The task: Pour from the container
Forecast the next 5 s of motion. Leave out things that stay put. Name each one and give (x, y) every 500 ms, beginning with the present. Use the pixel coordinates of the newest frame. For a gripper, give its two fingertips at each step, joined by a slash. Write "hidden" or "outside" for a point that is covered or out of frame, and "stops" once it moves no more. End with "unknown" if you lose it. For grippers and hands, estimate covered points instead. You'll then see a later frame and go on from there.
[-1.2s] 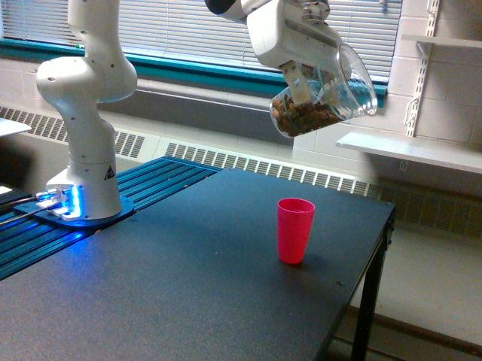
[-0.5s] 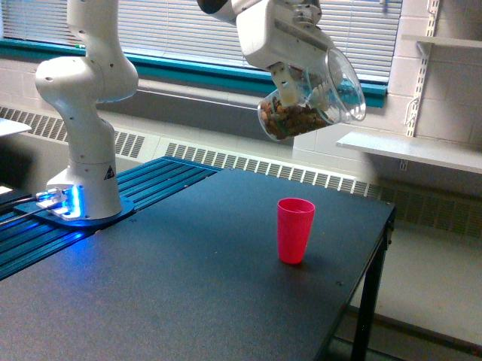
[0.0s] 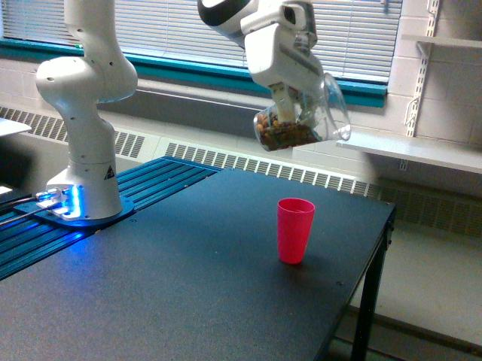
clear plastic jar: (301, 117) (285, 122) (272, 133) (271, 145) (270, 157) (271, 169) (268, 173) (264, 175) (264, 178) (268, 179) (270, 179)
brown almonds: (283, 132) (268, 136) (258, 145) (257, 155) (257, 165) (258, 176) (257, 180) (256, 183) (259, 186) (264, 188) (271, 193)
gripper: (299, 124)/(301, 124) (282, 126)/(284, 127) (272, 137)/(273, 138) (270, 149)/(271, 150) (271, 160)/(272, 160) (271, 172)/(273, 173) (269, 175)/(270, 175) (264, 176)/(265, 176) (264, 180)/(265, 181) (268, 180)/(268, 181) (274, 181)/(274, 181)

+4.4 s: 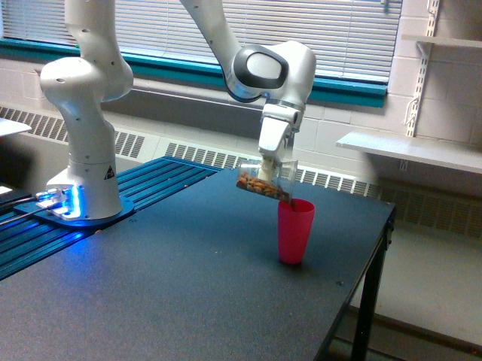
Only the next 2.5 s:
clear plastic jar: (267, 179) (270, 179) (272, 180) (274, 178) (276, 175) (277, 174)
brown almonds: (263, 187) (270, 192) (277, 197) hidden hidden hidden
gripper: (267, 181)/(267, 181) (273, 180)/(273, 181) (273, 181)/(273, 182) (269, 180)/(269, 180) (274, 175)/(274, 175) (277, 176)/(277, 176)

